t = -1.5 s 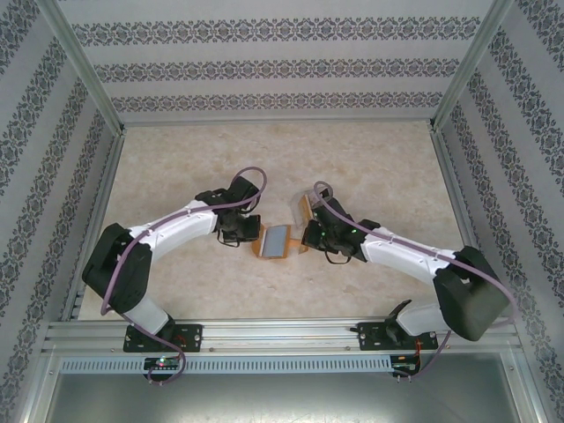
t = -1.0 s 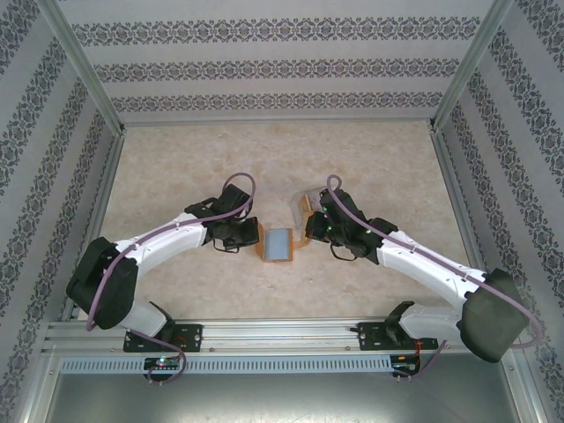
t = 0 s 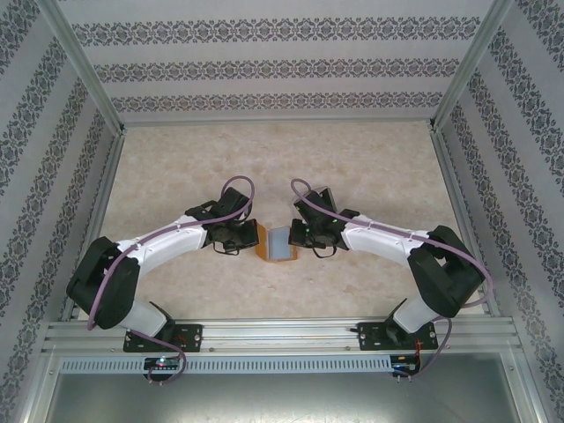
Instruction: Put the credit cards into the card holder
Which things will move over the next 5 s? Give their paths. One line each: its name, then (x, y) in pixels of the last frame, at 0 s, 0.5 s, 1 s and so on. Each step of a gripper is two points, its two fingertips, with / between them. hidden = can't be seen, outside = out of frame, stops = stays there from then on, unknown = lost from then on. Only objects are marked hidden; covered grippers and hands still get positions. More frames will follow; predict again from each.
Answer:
orange-gold credit card: (296, 241) (295, 241) (295, 241) (295, 241) (297, 241) (298, 242) (296, 242) (292, 242) (282, 242) stops
robot's right gripper: (294, 238)/(294, 238) (298, 233)/(298, 233) (295, 236)/(295, 236) (295, 233)/(296, 233) (297, 233)/(297, 233) (299, 236)/(299, 236) (298, 239)/(298, 240) (291, 239)/(291, 239) (281, 236)/(281, 236) (281, 239)/(281, 239) (284, 243)/(284, 243)

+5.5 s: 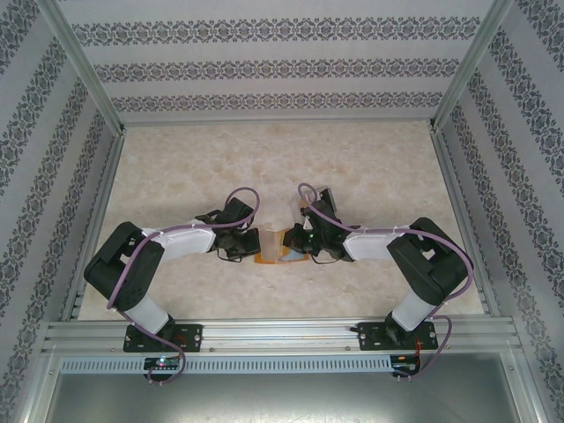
robot's right gripper: (283, 243)/(283, 243) (280, 240)/(280, 240) (281, 241)/(281, 241) (281, 239)/(281, 239) (279, 242)/(279, 242) (279, 241)/(279, 241) (277, 242)/(277, 242) (275, 243)/(276, 243) (272, 242)/(272, 242) (274, 242)/(280, 244) (277, 242)/(280, 243)

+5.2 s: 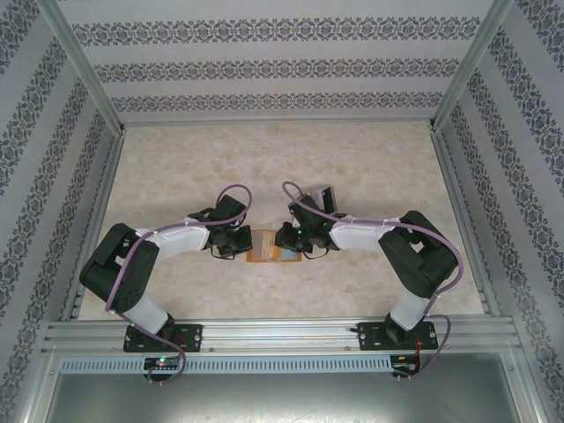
orange-gold credit card: (273, 245) (269, 245) (265, 245) (264, 245) (262, 245) stops
robot's left gripper: (249, 248)/(249, 248) (249, 248)/(249, 248) (249, 248)/(249, 248) (249, 248)/(249, 248) (249, 248)/(249, 248) (248, 247)/(249, 247) (245, 248)/(248, 247) (236, 227)/(249, 224) (269, 207)/(284, 201) (284, 204)/(299, 196) (288, 205)/(301, 198)
robot's right gripper: (277, 243)/(281, 245) (273, 244)/(275, 245) (268, 242)/(272, 243) (274, 245)/(276, 245) (268, 245)/(270, 245) (286, 245)/(289, 245) (291, 237)/(299, 237) (321, 195)/(333, 196) (318, 200)/(326, 200) stops

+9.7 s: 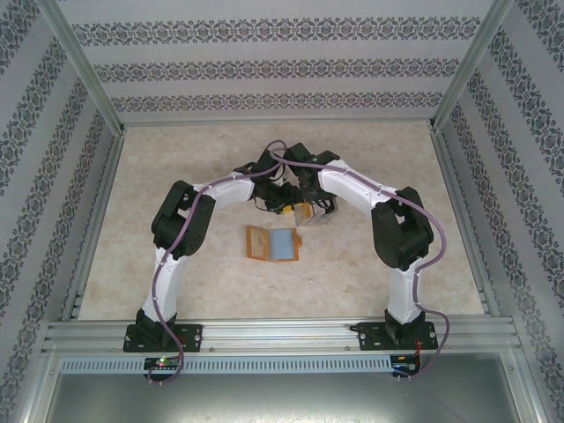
pale pink patterned credit card: (315, 204) (315, 204) (314, 201) (314, 195) (309, 190) (302, 185) (295, 189) (282, 205) (279, 219) (275, 232) (274, 240)
robot's left gripper: (293, 209)/(301, 205) (293, 209)/(301, 205) (291, 210)/(301, 205) (282, 197)/(297, 189) (291, 190)/(301, 178) (296, 184)/(300, 177) (296, 180)/(296, 180) (270, 213)/(270, 213) (263, 238)/(263, 238) (265, 236)/(265, 236) (269, 237)/(270, 237)
robot's right gripper: (322, 195)/(329, 193) (322, 196)/(322, 196) (321, 190)/(321, 190) (326, 188)/(326, 188) (312, 186)/(312, 186) (310, 184)/(310, 184) (311, 187)/(311, 187) (292, 211)/(294, 213) (290, 236)/(291, 236) (293, 241)/(295, 242) (295, 242)/(296, 242)

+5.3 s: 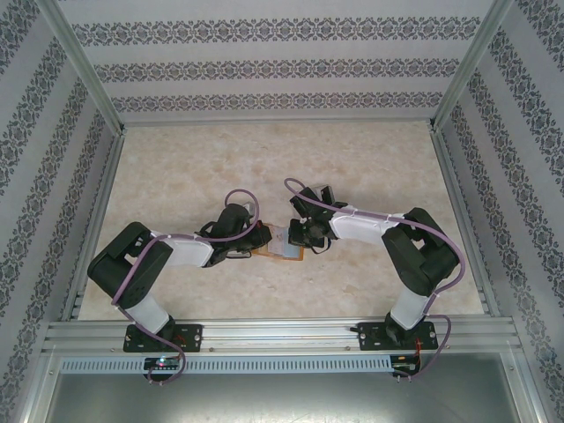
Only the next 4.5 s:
pale pink patterned credit card: (276, 240) (278, 240) (281, 241) (287, 242) stops
robot's left gripper: (271, 235)/(271, 235) (272, 237)/(272, 236) (276, 236)/(276, 236) (281, 238)/(283, 237) (276, 240)/(280, 240) (284, 239)/(286, 239) (270, 241)/(275, 239) (271, 229)/(280, 228) (286, 199)/(299, 195) (290, 206)/(302, 202)
robot's right gripper: (294, 241)/(296, 242) (302, 238)/(306, 239) (308, 242)/(309, 242) (307, 242)/(308, 242) (306, 242)/(308, 242) (307, 241)/(309, 241) (307, 241)/(309, 242) (307, 221)/(316, 222) (335, 191)/(347, 195) (329, 196)/(342, 200)

